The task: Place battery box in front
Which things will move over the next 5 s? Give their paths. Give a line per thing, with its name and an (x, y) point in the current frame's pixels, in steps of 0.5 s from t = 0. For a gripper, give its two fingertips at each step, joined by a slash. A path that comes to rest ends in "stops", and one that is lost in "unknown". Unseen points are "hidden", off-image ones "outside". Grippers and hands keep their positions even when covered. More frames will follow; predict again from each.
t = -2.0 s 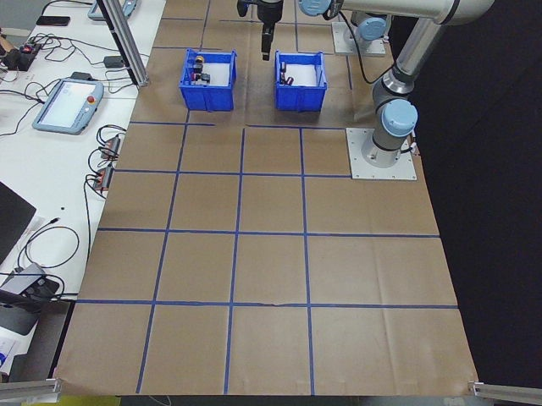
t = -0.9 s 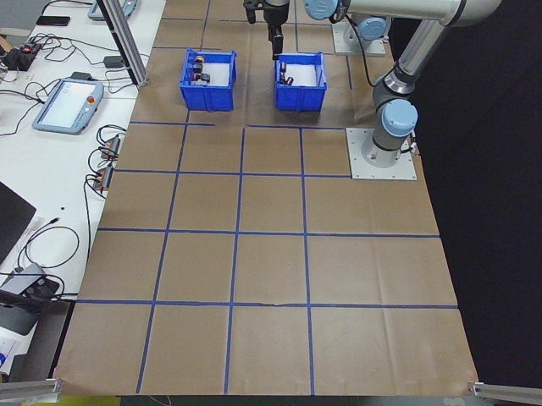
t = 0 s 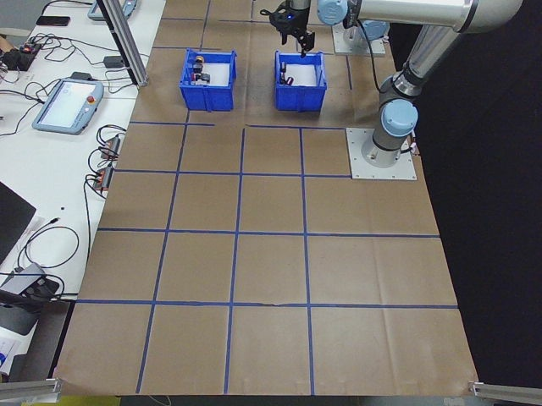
blue bin with batteries: (300, 81) (300, 81) (300, 81) (300, 81) (300, 81) (299, 81) (299, 81) (294, 81) (283, 81) (271, 81) (249, 80)
blue bin with push buttons: (208, 80) (208, 80) (208, 80) (208, 80) (208, 80) (207, 80) (205, 79) (202, 71) (200, 49) (197, 27) (213, 19)
left gripper: outside outside (207, 26)/(230, 30) (210, 50)/(234, 51) (215, 65)/(237, 66) (218, 74)/(237, 74) (220, 69)/(231, 69) (221, 59)/(226, 59) (219, 38)/(224, 38) (217, 17)/(221, 17) outside
right gripper: (303, 57)/(284, 45) (319, 60)/(297, 52) (331, 65)/(307, 59) (332, 72)/(310, 67) (330, 76)/(309, 72) (328, 78)/(310, 75) (324, 78)/(314, 76) (318, 77)/(313, 76) (307, 77)/(302, 77) (296, 78)/(291, 77) (274, 79)/(269, 78)

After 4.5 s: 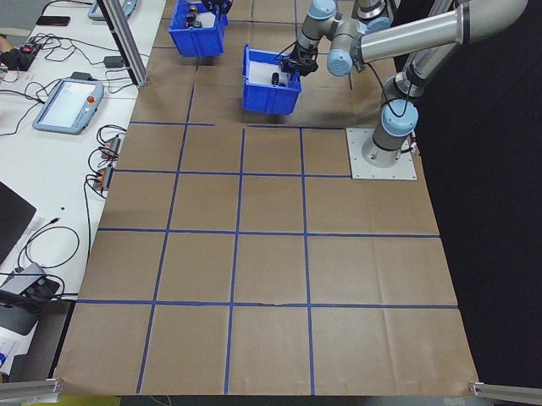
blue bin with batteries: (271, 81) (249, 80) (226, 79) (206, 77) (206, 74) (207, 70) (206, 73) (205, 77) stops
blue bin with push buttons: (197, 27) (213, 19) (229, 11) (244, 4) (254, 3) (264, 3) (270, 7) (276, 12) (282, 29) (282, 39) (282, 48)
left gripper: (217, 17)/(221, 17) outside outside outside outside outside outside (295, 10)/(299, 10) (300, 22)/(304, 22) (301, 30)/(305, 30) (301, 37)/(305, 37)
right gripper: (296, 78)/(291, 77) (273, 79)/(269, 78) (251, 80)/(247, 79) (231, 80)/(227, 79) (230, 74)/(226, 73) (229, 68)/(225, 67) (230, 70)/(221, 69) (231, 73)/(216, 72) (242, 68)/(220, 61) (252, 66)/(234, 57) (262, 65)/(250, 53)

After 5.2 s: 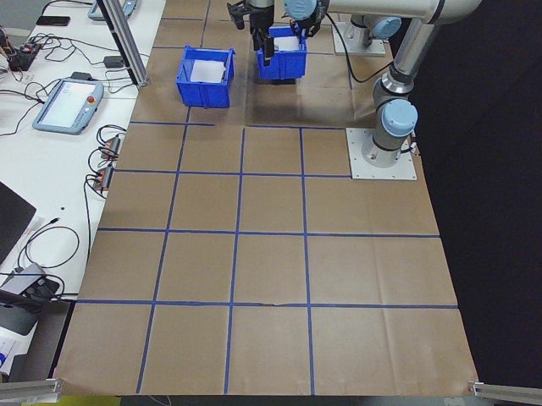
blue bin with push buttons: (281, 52) (282, 62) (284, 68) stops
left gripper: (301, 41)/(305, 41) (301, 51)/(305, 51) (298, 58)/(308, 59) (290, 49)/(306, 50) (281, 32)/(301, 33) (274, 13)/(290, 15) outside outside outside outside outside
right gripper: (267, 65)/(257, 51) (270, 57)/(268, 46) (273, 54)/(274, 44) (272, 57)/(273, 46) (269, 61)/(270, 49) (268, 61)/(270, 49) (269, 58)/(271, 47) stops

